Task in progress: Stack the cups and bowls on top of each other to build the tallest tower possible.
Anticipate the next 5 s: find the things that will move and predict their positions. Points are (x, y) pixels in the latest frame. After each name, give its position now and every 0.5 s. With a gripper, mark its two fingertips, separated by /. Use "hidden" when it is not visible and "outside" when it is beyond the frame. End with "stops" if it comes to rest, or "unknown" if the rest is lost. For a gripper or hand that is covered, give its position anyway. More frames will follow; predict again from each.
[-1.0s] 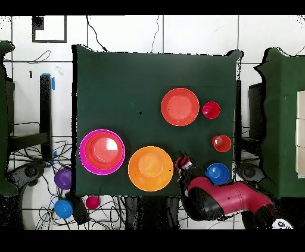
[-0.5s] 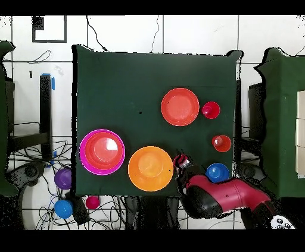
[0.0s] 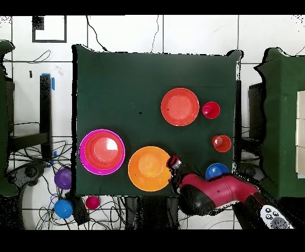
gripper: (172, 152)/(178, 157) (166, 151)/(172, 155) (162, 148)/(168, 152) (164, 148)/(164, 148) (166, 148)/(166, 148) (168, 145)/(174, 149) (186, 144)/(192, 149) (181, 141)/(187, 147) (177, 137)/(181, 144) (174, 147)/(175, 154) (159, 163)/(159, 171)

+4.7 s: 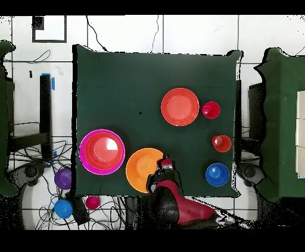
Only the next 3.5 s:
gripper: (167, 155)/(167, 162) (152, 169)/(151, 177) (147, 170)/(146, 178) (145, 169)/(145, 177) (142, 167)/(142, 175) (142, 166)/(142, 174) (138, 172)/(138, 180) (131, 179)/(131, 187)

